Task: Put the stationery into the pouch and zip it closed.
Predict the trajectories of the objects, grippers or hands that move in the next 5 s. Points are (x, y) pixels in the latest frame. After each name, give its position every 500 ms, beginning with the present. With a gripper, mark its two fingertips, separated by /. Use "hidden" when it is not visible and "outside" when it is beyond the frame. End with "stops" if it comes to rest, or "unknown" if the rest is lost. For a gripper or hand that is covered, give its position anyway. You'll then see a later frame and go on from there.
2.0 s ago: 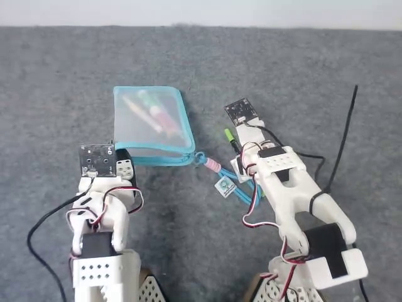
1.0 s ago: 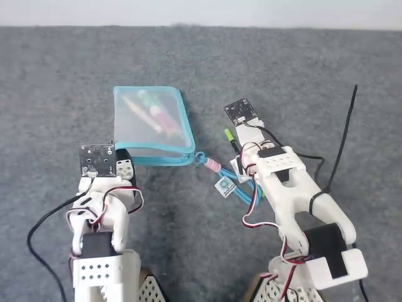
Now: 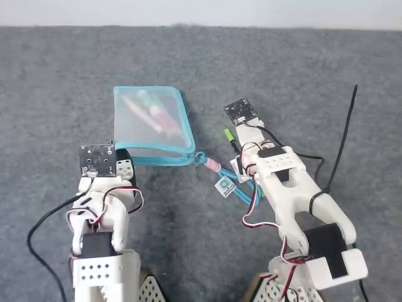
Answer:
blue mesh zipper pouch: (152, 126) (152, 126) (152, 126) (152, 126) (152, 126) (152, 126) (154, 125) (160, 124) (167, 123) (167, 123) (164, 127)
green and black pen: (245, 164) (245, 164) (245, 164) (243, 164) (251, 152) (227, 169) (202, 183) (189, 161) (186, 138) (178, 130) (167, 130)
left gripper: (113, 142)/(119, 145) (113, 142)/(119, 145) (113, 142)/(119, 145) (113, 142)/(119, 145) (113, 142)/(119, 145) (113, 142)/(119, 145) (118, 142)/(124, 146) (130, 144)/(136, 148) (150, 148)/(155, 152) (151, 148)/(157, 152) (129, 147)/(134, 151)
right gripper: (239, 160)/(249, 155) (239, 159)/(249, 155) (239, 161)/(248, 157) (239, 162)/(246, 158) (247, 150)/(254, 146) (224, 169)/(229, 164) (200, 184)/(204, 178) (185, 161)/(190, 155) (183, 139)/(189, 133) (172, 129)/(186, 118) (181, 129)/(198, 114)

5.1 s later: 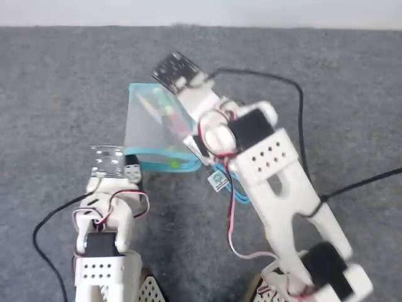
green and black pen: (165, 130) (164, 127) (162, 124) (161, 120) (161, 120) (161, 120) (156, 117) (163, 119) (168, 121) stops
right gripper: (183, 129)/(201, 114) (191, 139)/(207, 125) (198, 148)/(214, 136) (205, 158)/(220, 147) (205, 160)/(220, 149) (205, 160)/(214, 154) (217, 150)/(223, 146) (210, 170)/(215, 165) (200, 179)/(206, 173) (199, 169)/(205, 163) (202, 156)/(207, 151)

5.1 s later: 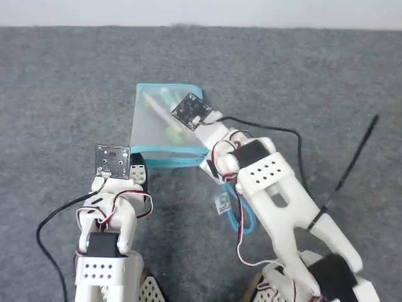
blue mesh zipper pouch: (170, 126) (184, 128) (200, 133) (203, 137) (186, 135) (175, 132) (173, 129) (176, 126) (177, 121) stops
green and black pen: (167, 120) (181, 120) (201, 126) (205, 130) (188, 127) (176, 123) (172, 120) (173, 118) (172, 112) stops
left gripper: (129, 146)/(134, 150) (140, 146)/(145, 150) (142, 146)/(148, 150) (145, 147)/(151, 151) (136, 148)/(142, 152) (130, 148)/(135, 152) (131, 147)/(136, 151) (137, 147)/(143, 151) (149, 149)/(158, 155) (151, 150)/(163, 155) (154, 150)/(167, 154)
right gripper: (202, 154)/(208, 148) (188, 157)/(194, 151) (180, 165)/(186, 159) (169, 191)/(173, 183) (173, 191)/(182, 176) (178, 182)/(192, 161) (177, 177)/(194, 153) (187, 162)/(201, 144) (197, 150)/(204, 142) (199, 149)/(205, 143) (201, 148)/(206, 142)

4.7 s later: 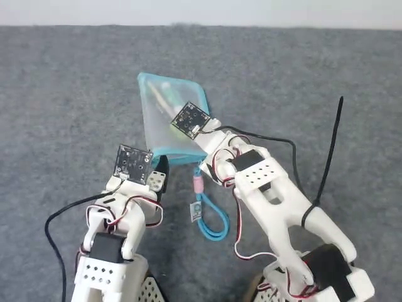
blue mesh zipper pouch: (177, 120) (178, 118) (178, 118) (178, 118) (180, 118) (183, 107) (185, 91) (184, 96) (179, 113) (177, 119) (176, 120)
green and black pen: (172, 110) (174, 109) (174, 109) (174, 109) (177, 108) (181, 101) (185, 89) (184, 94) (181, 110) (179, 115) (177, 115)
left gripper: (151, 150)/(164, 155) (155, 150)/(169, 154) (155, 150)/(169, 154) (156, 150)/(169, 154) (165, 150)/(185, 158) (157, 148)/(181, 156) (133, 145)/(158, 147) (170, 155)/(204, 171) (172, 153)/(202, 173) (169, 154)/(183, 163) (159, 152)/(169, 159)
right gripper: (199, 148)/(205, 143) (202, 147)/(207, 142) (202, 147)/(207, 142) (202, 147)/(207, 142) (205, 148)/(210, 142) (206, 139)/(212, 133) (206, 123)/(212, 118) (204, 129)/(209, 124) (198, 149)/(204, 144) (196, 157)/(202, 152) (198, 157)/(208, 149)

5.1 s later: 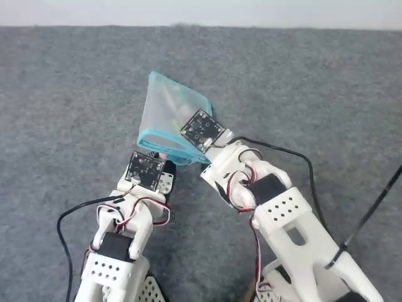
blue mesh zipper pouch: (175, 120) (161, 113) (163, 113) (163, 113) (163, 113) (163, 112) (162, 108) (170, 108) (180, 109) (182, 112) (182, 115)
green and black pen: (177, 115) (167, 108) (170, 108) (170, 108) (170, 107) (169, 106) (168, 103) (174, 102) (182, 103) (184, 105) (184, 107)
left gripper: (157, 152)/(167, 158) (131, 147)/(139, 152) (135, 147)/(144, 152) (136, 147)/(144, 152) (136, 147)/(144, 152) (136, 147)/(144, 153) (140, 148)/(148, 153) (142, 147)/(151, 152) (141, 147)/(150, 152) (139, 147)/(148, 151) (138, 147)/(146, 151)
right gripper: (199, 157)/(209, 148) (227, 147)/(245, 133) (180, 165)/(199, 138) (166, 168)/(185, 136) (166, 176)/(188, 147) (162, 168)/(183, 140) (157, 152)/(173, 129) (170, 146)/(181, 133) (187, 143)/(194, 136) (191, 153)/(201, 142) (193, 165)/(206, 149)

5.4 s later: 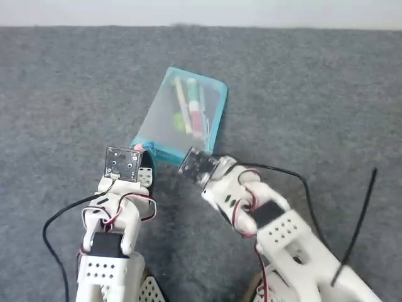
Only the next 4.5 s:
blue mesh zipper pouch: (182, 118) (182, 118) (182, 110) (185, 106) (193, 108) (199, 111) (203, 110) (205, 120) (203, 126) (203, 126)
green and black pen: (184, 108) (184, 108) (184, 102) (186, 99) (191, 99) (195, 101) (197, 101) (200, 109) (198, 114) (198, 114)
left gripper: (136, 147)/(145, 151) (136, 147)/(145, 151) (137, 147)/(145, 151) (138, 147)/(146, 151) (140, 147)/(148, 151) (145, 147)/(158, 154) (157, 148)/(181, 159) (159, 153)/(184, 164) (161, 156)/(188, 166) (146, 152)/(175, 157)
right gripper: (193, 176)/(210, 155) (177, 187)/(195, 161) (177, 165)/(193, 143) (184, 149)/(195, 135) (205, 144)/(210, 138) (221, 142)/(227, 136) (229, 140)/(235, 135) (230, 147)/(241, 139) (232, 148)/(246, 138) (233, 150)/(247, 139)

